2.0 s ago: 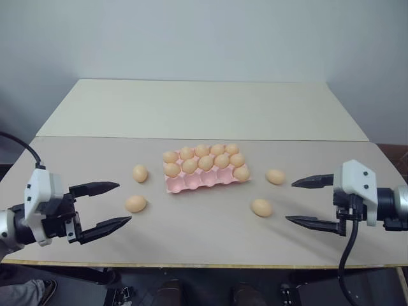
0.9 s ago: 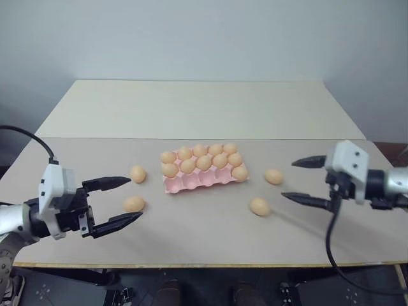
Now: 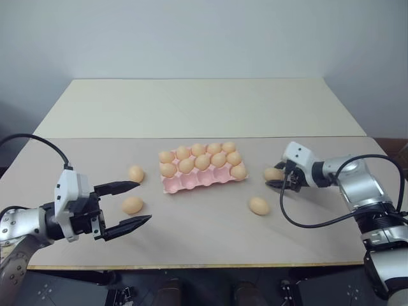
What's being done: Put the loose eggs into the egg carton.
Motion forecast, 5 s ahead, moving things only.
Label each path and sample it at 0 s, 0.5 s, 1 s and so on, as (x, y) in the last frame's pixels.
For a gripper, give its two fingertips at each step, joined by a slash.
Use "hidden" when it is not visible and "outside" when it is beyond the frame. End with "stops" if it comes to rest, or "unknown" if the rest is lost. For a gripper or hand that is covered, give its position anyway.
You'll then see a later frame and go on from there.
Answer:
brown egg: (273, 175) (253, 169) (218, 159) (219, 170) stops
brown egg: (259, 206) (259, 205) (261, 205) (259, 205) (258, 205) (258, 205) (258, 205) (259, 204) (255, 195) (222, 153) (203, 164)
left gripper: (140, 184)/(152, 216) (137, 185)/(149, 217) (132, 186)/(145, 218) (131, 187)/(145, 219) (133, 189)/(145, 221) (132, 190)/(144, 222) (136, 188)/(146, 220) (136, 188)/(147, 220) (136, 189)/(148, 222) (132, 190)/(145, 222) (126, 198)/(139, 229)
right gripper: (273, 167)/(265, 183) (255, 162)/(247, 175) (220, 152)/(211, 166) (223, 151)/(211, 171) (273, 175)/(264, 201) (302, 186)/(294, 215) (274, 184)/(266, 211) (258, 189)/(249, 212) (256, 186)/(248, 200) (225, 146)/(214, 159) (209, 158)/(199, 174)

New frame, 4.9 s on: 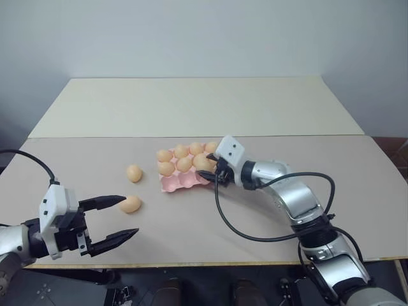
brown egg: (203, 163) (203, 168) (203, 173) (204, 175) stops
brown egg: (130, 204) (130, 204) (130, 204) (131, 204) (132, 203) (133, 205) (148, 187) (168, 174) (182, 176) (188, 178) (189, 177)
left gripper: (127, 198)/(140, 229) (121, 202)/(136, 232) (115, 207)/(133, 236) (113, 201)/(133, 227) (122, 187)/(142, 208) (129, 194)/(144, 210) (142, 181)/(158, 191) (164, 160)/(179, 174) (178, 153)/(192, 169) (169, 152)/(183, 170) (106, 175)/(124, 194)
right gripper: (206, 157)/(196, 172) (227, 167)/(220, 186) (248, 176)/(244, 200) (259, 182)/(256, 207) (260, 181)/(257, 207) (263, 184)/(257, 209) (265, 183)/(259, 209) (264, 182)/(256, 208) (264, 184)/(254, 210) (264, 185)/(253, 213) (266, 186)/(258, 214)

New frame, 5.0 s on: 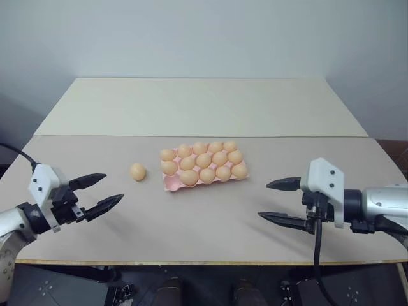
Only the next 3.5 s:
brown egg: (137, 171) (140, 171) (139, 171) (139, 171) (157, 165) (171, 177) (170, 182) (173, 181)
left gripper: (106, 175)/(124, 194) (112, 163)/(133, 177) (129, 163)/(149, 172) (134, 166)/(150, 171) (154, 158)/(170, 168) (169, 157)/(185, 176) (154, 152)/(171, 173) (99, 179)/(114, 205)
right gripper: (266, 186)/(258, 214) (262, 185)/(256, 213) (266, 187)/(258, 214) (269, 186)/(260, 212) (269, 184)/(259, 210) (269, 186)/(258, 212) (272, 187)/(260, 212) (287, 187)/(279, 214)

